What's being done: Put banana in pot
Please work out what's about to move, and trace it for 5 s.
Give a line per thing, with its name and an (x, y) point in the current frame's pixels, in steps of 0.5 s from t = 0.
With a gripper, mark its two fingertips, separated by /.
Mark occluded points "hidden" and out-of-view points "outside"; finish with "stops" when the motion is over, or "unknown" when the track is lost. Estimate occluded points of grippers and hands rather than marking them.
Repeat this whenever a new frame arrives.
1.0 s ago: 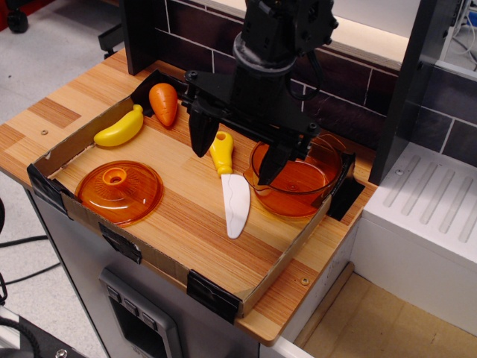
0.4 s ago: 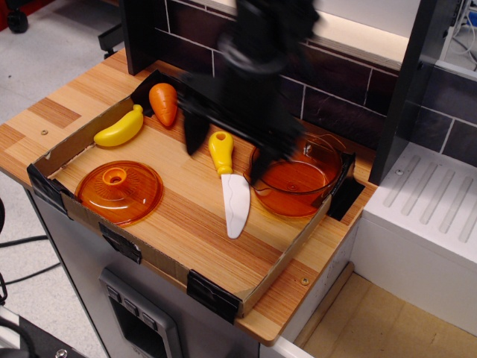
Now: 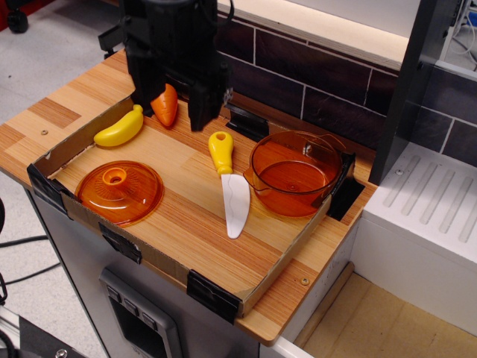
yellow toy banana: (121, 129) (121, 129) (121, 129) (123, 130) (123, 131) (123, 135) (110, 107) (179, 104) (245, 131) (284, 150) (297, 181)
black robot gripper: (148, 108)/(198, 131) (110, 98)/(153, 121) (118, 120)/(157, 143) (118, 122)/(154, 146) (112, 128)/(148, 154) (116, 134)/(139, 150) (105, 104)/(128, 116) (175, 101)/(201, 114) (238, 128)/(268, 142) (272, 142)/(304, 159) (266, 145)/(313, 169)

